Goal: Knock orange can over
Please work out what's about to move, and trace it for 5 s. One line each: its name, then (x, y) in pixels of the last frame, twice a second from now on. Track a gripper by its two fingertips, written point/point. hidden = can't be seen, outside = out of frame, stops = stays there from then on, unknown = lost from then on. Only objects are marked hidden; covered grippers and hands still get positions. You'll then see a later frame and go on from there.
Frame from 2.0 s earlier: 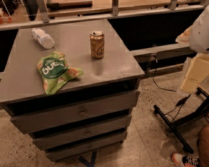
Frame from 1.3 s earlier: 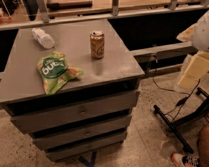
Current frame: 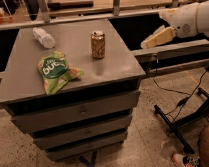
robot gripper: (142, 46)/(159, 13) (131, 47)/(143, 16) (126, 50)/(135, 18) (124, 53)/(131, 21) (119, 57)/(125, 27) (112, 60)/(119, 32) (107, 59)/(115, 32) (102, 58)/(109, 33) (97, 57)/(103, 33) (93, 53)/(99, 35) (92, 49)/(97, 36)

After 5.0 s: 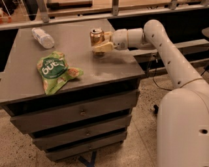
orange can: (98, 42) (96, 34) (92, 31) (87, 31) (85, 34) (85, 37) (87, 39) (89, 44) (90, 47) (90, 50) (89, 51)
robot gripper: (92, 49)/(97, 36) (93, 43)/(95, 29) (92, 41)/(91, 26) (91, 41)/(85, 27) (90, 44)/(83, 30) (90, 47)/(83, 33) (92, 48)/(84, 35) (95, 52)/(85, 39) (95, 56)/(86, 42) (95, 59)/(86, 45) (94, 59)/(85, 45)

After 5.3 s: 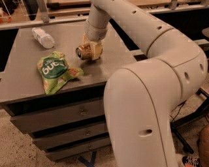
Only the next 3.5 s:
orange can: (89, 51) (88, 50) (87, 50) (86, 52) (85, 53) (87, 55) stops
robot gripper: (94, 60)/(85, 46) (92, 59)/(84, 45) (94, 60)/(82, 42) (97, 61)/(80, 38) (100, 63)/(78, 35) (103, 58)/(83, 30) (107, 54)/(91, 24) (110, 52)/(98, 20)

